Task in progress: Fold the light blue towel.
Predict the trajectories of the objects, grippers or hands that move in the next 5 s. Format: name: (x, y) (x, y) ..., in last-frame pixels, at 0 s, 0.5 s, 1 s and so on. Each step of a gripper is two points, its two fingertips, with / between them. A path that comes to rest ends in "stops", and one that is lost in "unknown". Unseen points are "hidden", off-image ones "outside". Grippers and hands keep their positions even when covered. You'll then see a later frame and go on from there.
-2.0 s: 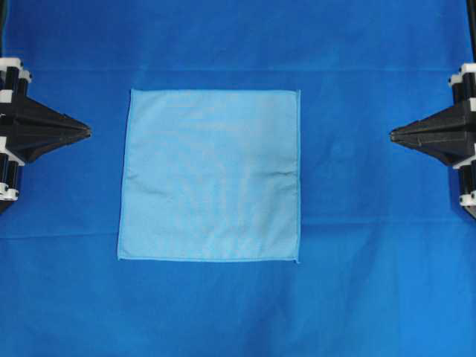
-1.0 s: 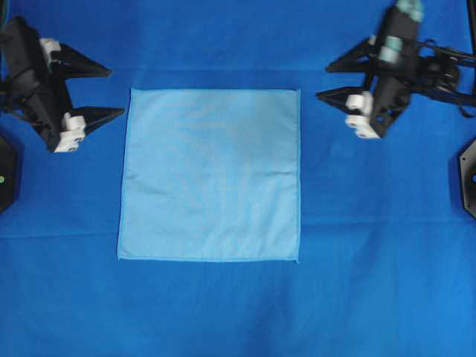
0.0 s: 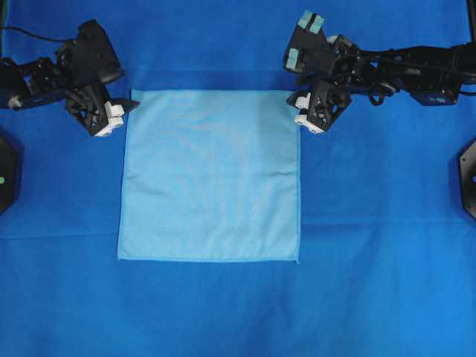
light blue towel: (212, 176) (213, 173) (212, 171) (211, 170) (210, 190) (210, 203) (210, 210) stops
robot's left gripper: (129, 68)/(144, 104) (140, 90)/(143, 97) (142, 78)/(144, 86) (140, 80)/(142, 88) (136, 150)/(136, 158) (128, 223)/(127, 231) (133, 243)/(132, 252) (140, 229)/(132, 268) (153, 177)/(148, 215) (143, 157)/(142, 193) (141, 162)/(140, 184)
robot's right gripper: (282, 107)/(296, 73) (289, 96)/(293, 84) (287, 87)/(291, 75) (286, 92)/(290, 80) (286, 156)/(288, 143) (290, 221)/(292, 207) (291, 239)/(291, 225) (282, 252)/(283, 219) (277, 206)/(285, 166) (280, 187)/(290, 150) (282, 187)/(290, 153)

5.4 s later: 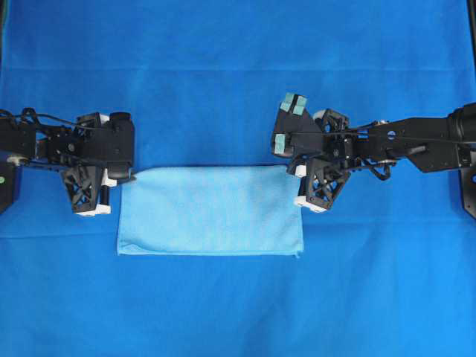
light blue towel: (210, 210) (216, 192) (224, 161) (232, 151) (254, 138) (259, 131) (292, 133) (332, 138) (292, 144) (280, 145) (269, 147)
robot's left gripper: (137, 170)/(137, 177) (143, 162)/(143, 168) (137, 143)/(137, 151) (149, 161)/(149, 169) (225, 209)/(224, 218) (267, 218)/(265, 227) (321, 219)/(319, 227) (350, 228)/(348, 236) (277, 222)/(276, 230) (264, 221)/(263, 228) (256, 198)/(248, 247)
robot's right gripper: (285, 176)/(288, 164) (289, 164)/(293, 150) (308, 146)/(312, 131) (305, 120)/(310, 105) (282, 36)/(289, 23) (250, 18)/(257, 4) (293, 23)/(301, 9) (318, 40)/(326, 27) (261, 50)/(267, 38) (254, 51)/(260, 38) (251, 63)/(269, 24)

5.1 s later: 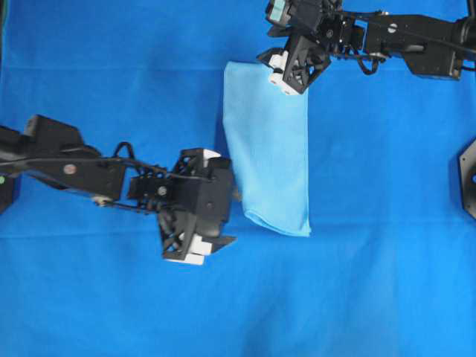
light blue towel: (267, 147) (265, 149) (265, 149) (265, 149) (265, 149) (265, 148) (265, 146) (263, 138) (258, 122) (258, 129) (255, 156)
robot's left gripper: (248, 197)/(240, 244) (205, 166)/(197, 216) (149, 112)/(148, 163) (149, 107)/(149, 158) (193, 61)/(204, 104) (221, 45)/(236, 81) (233, 58)/(242, 80) (236, 63)/(238, 69) (239, 33)/(241, 40) (235, 50)/(237, 57) (223, 130)/(224, 138)
robot's right gripper: (251, 63)/(270, 24) (277, 86)/(296, 45) (327, 126)/(337, 81) (323, 125)/(333, 80) (297, 84)/(316, 46) (289, 82)/(308, 48) (287, 79)/(301, 53) (293, 73)/(300, 62) (302, 51)/(309, 39) (296, 56)/(304, 42) (292, 132)/(296, 117)

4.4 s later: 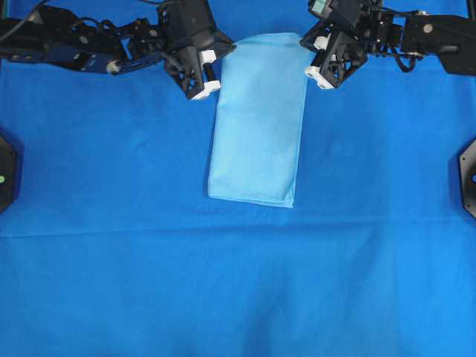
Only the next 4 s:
light blue towel: (259, 120) (255, 154) (254, 161) stops
robot's left gripper: (237, 38)/(239, 45) (224, 111)/(225, 118) (219, 165)/(219, 172) (224, 174)/(223, 181) (227, 151)/(222, 198) (195, 135)/(190, 186) (123, 120)/(119, 175) (79, 119)/(77, 170) (77, 117)/(76, 166)
robot's right gripper: (298, 45)/(306, 33) (292, 116)/(297, 101) (291, 163)/(295, 149) (283, 181)/(289, 158) (273, 199)/(281, 156) (293, 194)/(301, 145) (369, 171)/(375, 120) (398, 164)/(404, 118) (397, 164)/(402, 119)

